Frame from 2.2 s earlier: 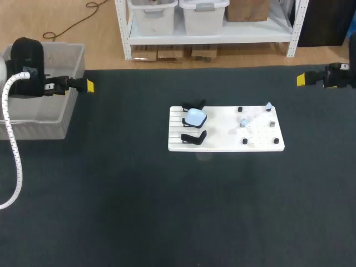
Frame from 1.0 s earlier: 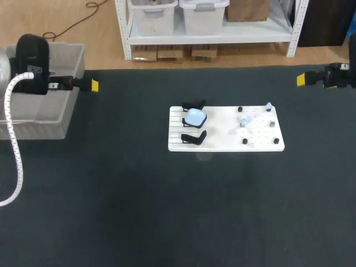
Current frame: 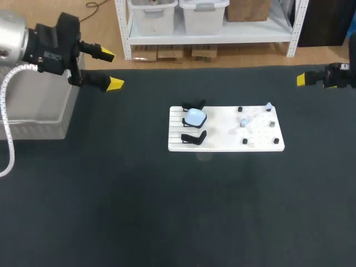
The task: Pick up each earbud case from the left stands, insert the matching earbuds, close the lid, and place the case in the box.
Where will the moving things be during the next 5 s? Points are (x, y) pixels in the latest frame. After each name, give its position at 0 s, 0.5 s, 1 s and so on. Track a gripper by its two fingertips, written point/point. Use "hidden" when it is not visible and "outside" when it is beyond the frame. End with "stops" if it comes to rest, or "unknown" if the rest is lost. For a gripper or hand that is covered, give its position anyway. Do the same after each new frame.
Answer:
robot's left gripper: (113, 59)/(120, 83) (130, 63)/(133, 88) (143, 74)/(142, 100) (157, 85)/(154, 111) (169, 96)/(166, 119) (177, 100)/(176, 122) (179, 104)/(179, 123) (185, 107)/(184, 123) (189, 110)/(188, 125) (190, 112)/(190, 124) (193, 113)/(192, 124)

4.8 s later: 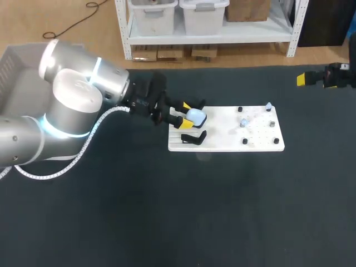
light blue earbud case: (195, 117) (195, 117) (195, 117) (195, 113) (190, 102) (187, 96) (186, 96) (185, 97) (184, 102) (183, 106) (183, 105)
robot's left gripper: (192, 113)/(192, 124) (193, 114)/(193, 124) (195, 114)/(195, 124) (195, 117)/(195, 122) (191, 101)/(191, 107) (186, 96)/(185, 102) (186, 97)/(185, 103) (189, 99)/(189, 106) (189, 108)/(188, 114) (186, 108)/(185, 114) (185, 106)/(185, 112)
robot's right gripper: (299, 83)/(324, 85) (299, 83)/(324, 85) (299, 83)/(324, 85) (299, 83)/(324, 85) (299, 83)/(324, 85) (299, 83)/(324, 85) (299, 83)/(324, 85) (299, 83)/(324, 85) (286, 86)/(311, 81) (267, 101)/(291, 90) (255, 106)/(282, 97)

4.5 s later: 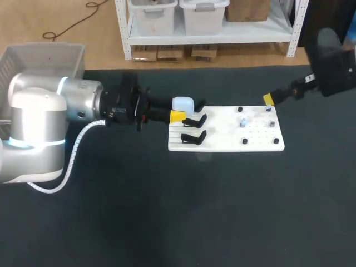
robot's right gripper: (267, 101)/(291, 90) (255, 106)/(282, 97) (237, 110)/(266, 101) (205, 110)/(236, 101) (190, 111)/(221, 105) (185, 112)/(215, 106) (182, 110)/(213, 105) (183, 108)/(213, 102) (184, 97)/(215, 91) (218, 91)/(252, 80) (252, 106)/(286, 92)

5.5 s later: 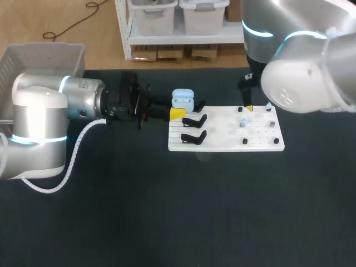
robot's right gripper: (253, 109)/(287, 100) (257, 110)/(286, 102) (262, 105)/(277, 102) (262, 107)/(274, 104) (264, 107)/(276, 104) (265, 107)/(276, 104) (266, 107)/(275, 104) (266, 109)/(275, 106) (268, 109)/(273, 107) (268, 109)/(274, 107) (267, 104)/(273, 102)

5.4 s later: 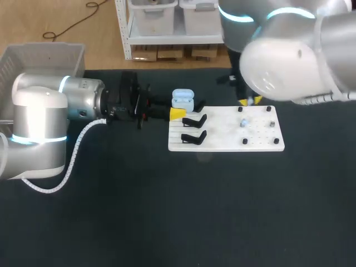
light blue earbud: (250, 101) (223, 93) (214, 93) (209, 94) (202, 94) (200, 94) (196, 94) (188, 94) (183, 97) (182, 99) (181, 100)
robot's right gripper: (249, 104)/(255, 102) (220, 92)/(227, 91) (211, 96)/(218, 94) (212, 97)/(219, 97) (202, 95)/(209, 96) (198, 95)/(205, 96) (195, 94)/(202, 96) (187, 94)/(193, 96) (182, 98)/(188, 101) stops

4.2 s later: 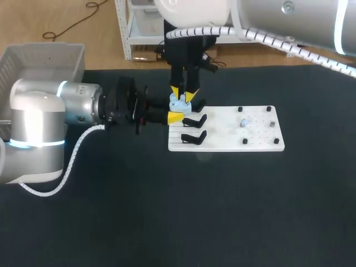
robot's right gripper: (182, 100)/(188, 102) (181, 99)/(186, 102) (181, 100)/(186, 102) (182, 100)/(188, 102) (183, 102)/(189, 104) (182, 102)/(188, 104) (171, 96)/(188, 103) (189, 93)/(207, 97) (224, 101)/(243, 104) (240, 108)/(258, 109) (246, 119)/(262, 120)

